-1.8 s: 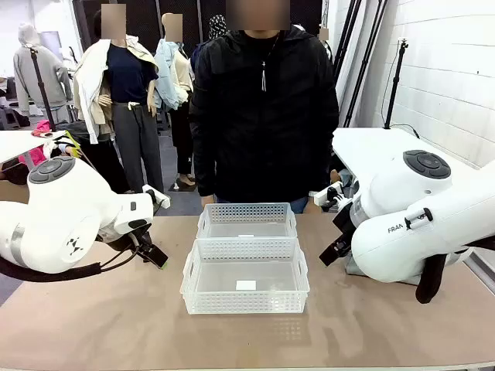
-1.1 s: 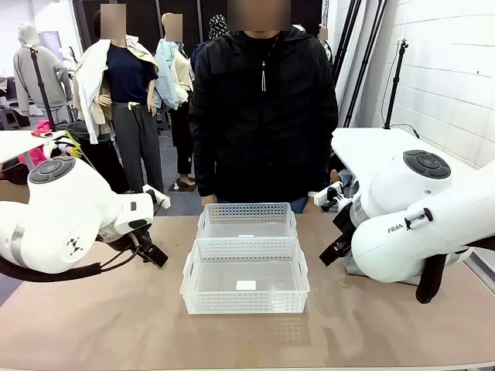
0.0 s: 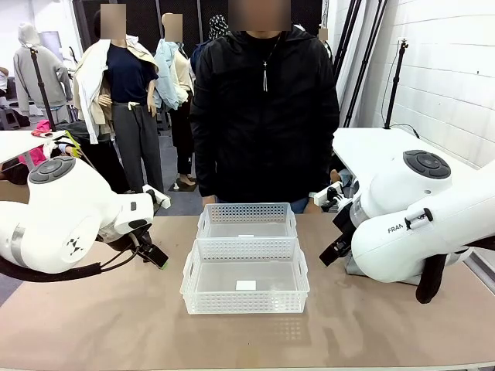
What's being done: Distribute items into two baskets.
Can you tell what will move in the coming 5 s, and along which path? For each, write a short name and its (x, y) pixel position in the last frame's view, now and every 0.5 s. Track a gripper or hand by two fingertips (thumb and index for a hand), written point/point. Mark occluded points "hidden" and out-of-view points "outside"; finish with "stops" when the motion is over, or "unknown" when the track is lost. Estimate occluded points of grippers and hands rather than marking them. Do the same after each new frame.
hand on the left: (213, 209)/(210, 218) (214, 209)/(210, 218) (214, 209)/(210, 218) (215, 209)/(211, 218) (215, 209)/(211, 217) (215, 208)/(212, 217) (216, 207)/(212, 216) (216, 207)/(213, 216) (213, 208)/(210, 217) (207, 210)/(203, 219) (200, 215)/(197, 224)
hand on the right: (306, 214)/(309, 223) (306, 214)/(309, 223) (306, 214)/(310, 223) (308, 214)/(311, 222) (307, 204)/(310, 213) (299, 159)/(299, 166) (291, 113)/(288, 120) (317, 101)/(329, 106) (333, 165)/(358, 177) (333, 183)/(359, 196) (333, 185)/(359, 198)
robot's left gripper: (164, 265)/(140, 250) (151, 255)/(128, 241) (99, 236)/(81, 230) (34, 211)/(16, 215) outside outside outside stops
robot's right gripper: (348, 245)/(324, 262) (353, 233)/(330, 248) (383, 211)/(362, 219) (409, 196)/(390, 195) (436, 195)/(419, 190) (451, 204)/(438, 195) (466, 206)/(456, 194) stops

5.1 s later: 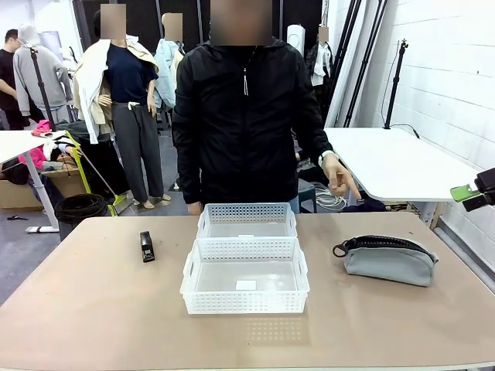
hand on the left: (200, 216)/(196, 225) (200, 215)/(197, 223) (207, 213)/(203, 222) stops
hand on the right: (334, 186)/(360, 199) (335, 186)/(362, 199) (339, 189)/(365, 202) (339, 190)/(364, 203) (339, 190)/(363, 204) (337, 190)/(361, 204) (335, 191)/(359, 205) (334, 192)/(358, 206) (334, 193)/(357, 208) (335, 193)/(357, 208) (331, 196)/(340, 209)
robot's right gripper: (465, 207)/(454, 196) (465, 207)/(454, 196) (465, 197)/(453, 187) (443, 197)/(432, 196) (409, 214)/(403, 226) (397, 224)/(400, 244) (396, 234)/(403, 256) (387, 243)/(395, 265) (382, 250)/(390, 272) (383, 255)/(390, 274) (386, 262)/(389, 269)

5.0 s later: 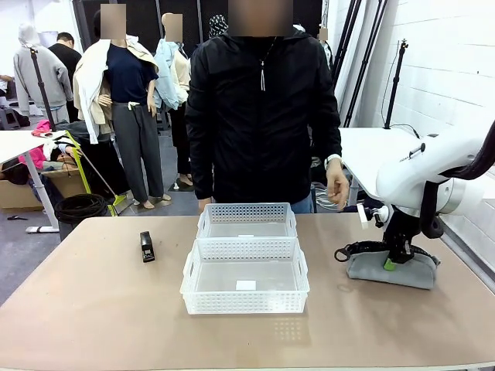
gray zippered pouch: (391, 264) (394, 263) (425, 227) (458, 199) (462, 190) (464, 189) (464, 189) (464, 189) (449, 184) (429, 180) (408, 181)
hand on the left: (210, 213)/(207, 221) (214, 211)/(210, 220) (241, 198)/(237, 206) (265, 141)/(263, 147) (263, 169)/(252, 179) (260, 176)/(247, 187) (259, 177)/(246, 188) (260, 178)/(246, 188) (261, 179)/(247, 190) stops
hand on the right: (331, 196)/(340, 209) (314, 213)/(319, 222) (308, 213)/(312, 222) (308, 213)/(312, 222) (303, 213)/(307, 222) (299, 213)/(303, 221) (297, 214)/(301, 222) (299, 214)/(303, 223) (302, 214)/(306, 223) stops
robot's right gripper: (386, 262)/(389, 269) (389, 263)/(390, 264) (423, 227)/(423, 228) (459, 201)/(459, 202) (465, 193)/(464, 193) (466, 193)/(465, 193) (466, 193)/(465, 193) (466, 193)/(465, 193) (452, 189)/(451, 190) (425, 181)/(425, 182) (406, 184)/(406, 185)

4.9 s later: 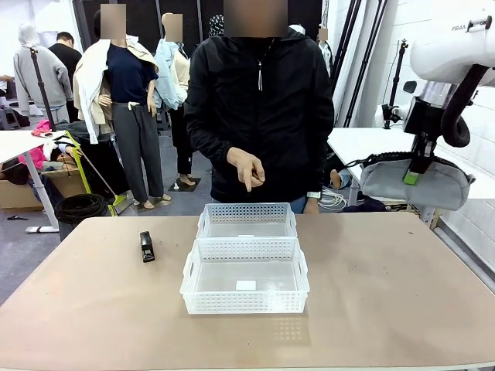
gray zippered pouch: (414, 180) (387, 186) (357, 196) (340, 207) (326, 212) (311, 217) (297, 222) (298, 220) (307, 224) stops
hand on the left: (264, 179)/(249, 191) (263, 180)/(248, 192) (262, 180)/(248, 192) (262, 181)/(247, 192) (263, 171)/(248, 174) (264, 160)/(249, 151) (264, 148)/(250, 128) (267, 161)/(243, 143) (264, 166)/(248, 147) stops
robot's right gripper: (410, 182)/(410, 183) (383, 189)/(383, 190) (350, 198)/(351, 199) (336, 209)/(337, 210) (319, 217)/(320, 218) (303, 226)/(304, 227) (292, 225)/(293, 226) (295, 222)/(295, 223) (306, 228)/(307, 229) stops

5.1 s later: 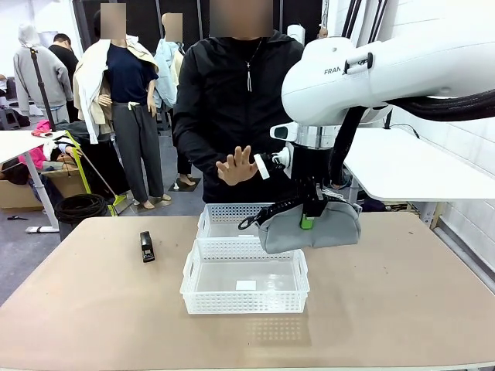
gray zippered pouch: (309, 225) (309, 225) (309, 225) (309, 225) (309, 225) (309, 225) (301, 218) (287, 209) (275, 206) (267, 207) (259, 209)
hand on the left: (261, 164)/(248, 146) (264, 167)/(250, 149) (257, 134)/(241, 121) (255, 155)/(241, 164) (254, 170)/(241, 188) stops
robot's right gripper: (306, 226)/(306, 228) (306, 226)/(306, 228) (306, 226)/(306, 228) (306, 226)/(306, 228) (306, 226)/(306, 228) (306, 226)/(306, 228) (300, 221)/(301, 222) (285, 211)/(286, 212) (272, 207)/(272, 208) (264, 208)/(265, 208) (256, 208)/(256, 209)

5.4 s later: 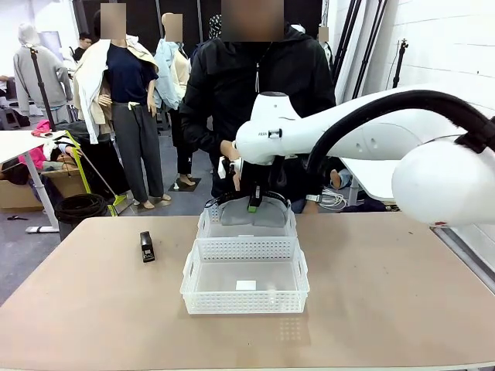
gray zippered pouch: (252, 210) (252, 220) (252, 224) stops
hand on the left: (252, 173)/(237, 191) (251, 174)/(237, 192) (250, 174)/(236, 192) (248, 174)/(235, 192) (247, 174)/(234, 192) (224, 202)/(212, 213) (218, 207)/(210, 216) (213, 212)/(208, 220) (215, 213)/(211, 222) stops
robot's right gripper: (252, 210)/(252, 211) (253, 219)/(253, 220) (252, 225)/(251, 226) (252, 224)/(251, 228) (253, 213)/(252, 225) (256, 205)/(255, 220) (256, 205)/(255, 220) (256, 205)/(255, 220) (260, 192)/(258, 207) (295, 175)/(291, 190) (357, 170)/(351, 185)

